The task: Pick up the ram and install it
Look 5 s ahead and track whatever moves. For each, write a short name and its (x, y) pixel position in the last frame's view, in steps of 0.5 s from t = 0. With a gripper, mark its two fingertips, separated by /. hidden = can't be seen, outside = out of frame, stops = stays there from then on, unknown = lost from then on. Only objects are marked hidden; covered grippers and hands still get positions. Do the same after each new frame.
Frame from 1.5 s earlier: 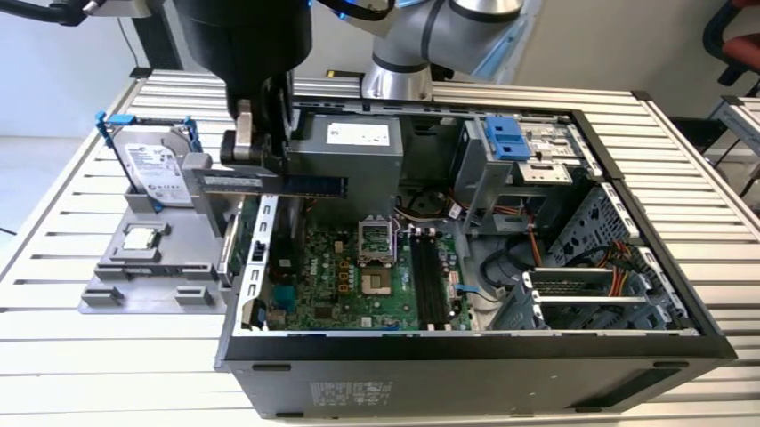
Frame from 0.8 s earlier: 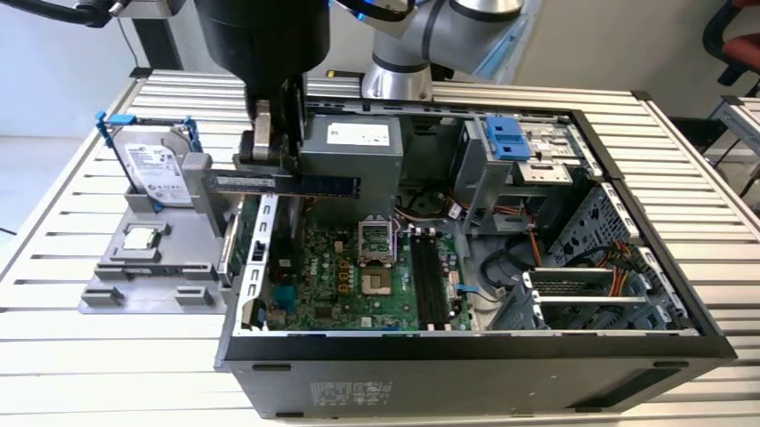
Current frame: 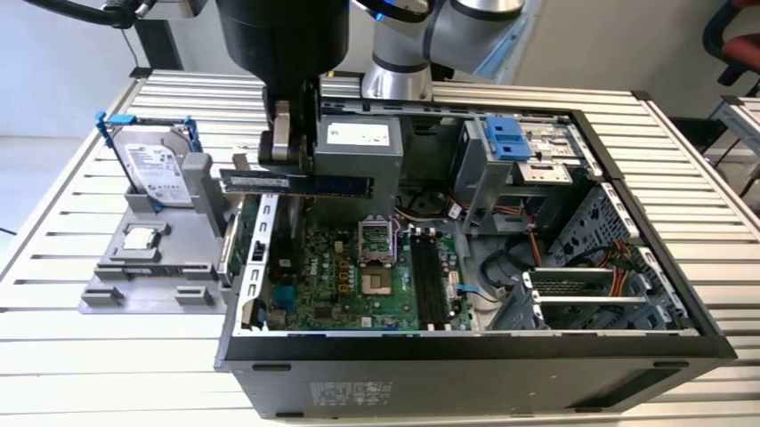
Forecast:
blue RAM stick: (297, 184) (305, 184) (314, 184) (321, 184) (326, 184) (331, 184) (337, 184) (345, 184) (359, 184) (372, 184) (385, 184)
gripper: (305, 182)/(305, 182) (313, 182)/(313, 182) (321, 182)/(321, 182) (329, 182)/(329, 182) (335, 182)/(335, 182) (339, 182)/(339, 182) (345, 182)/(345, 182) (354, 182)/(354, 182) (368, 182)/(368, 182) (382, 183)/(382, 183) (393, 183)/(393, 183)

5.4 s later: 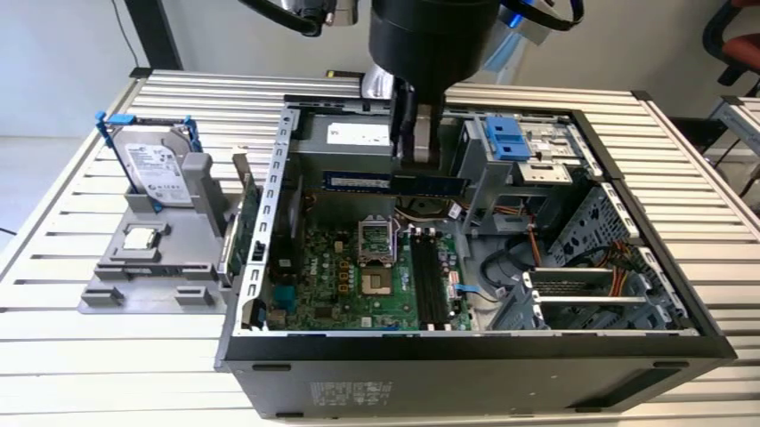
blue RAM stick: (394, 184) (404, 184) (412, 184) (419, 184) (425, 184) (430, 184) (435, 184) (439, 183) (443, 183) (447, 182) (451, 180)
gripper: (402, 183)/(402, 183) (411, 183)/(411, 183) (419, 183)/(419, 183) (426, 183)/(426, 183) (432, 183)/(432, 183) (437, 182)/(437, 182) (441, 182)/(441, 182) (442, 182)/(442, 182) (442, 182)/(442, 182) (447, 182)/(447, 182) (459, 179)/(459, 179)

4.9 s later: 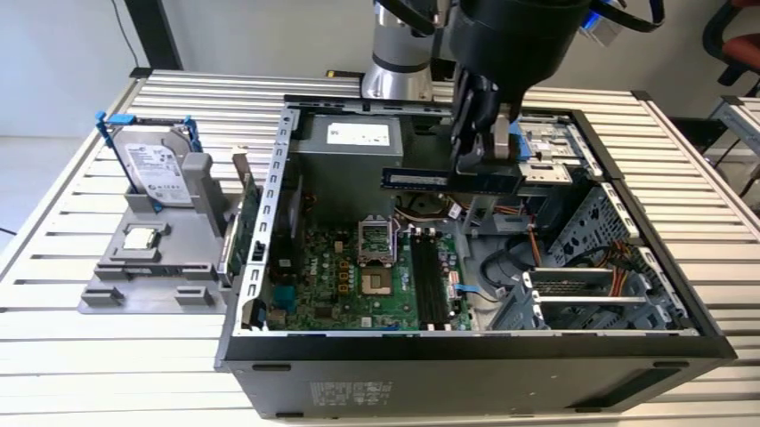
blue RAM stick: (450, 181) (453, 173) (455, 165) (456, 161) (457, 161) (461, 161) stops
gripper: (458, 180)/(458, 180) (459, 172)/(459, 172) (460, 162)/(460, 162) (460, 160)/(460, 160) (461, 160)/(461, 160) (467, 161)/(467, 161) stops

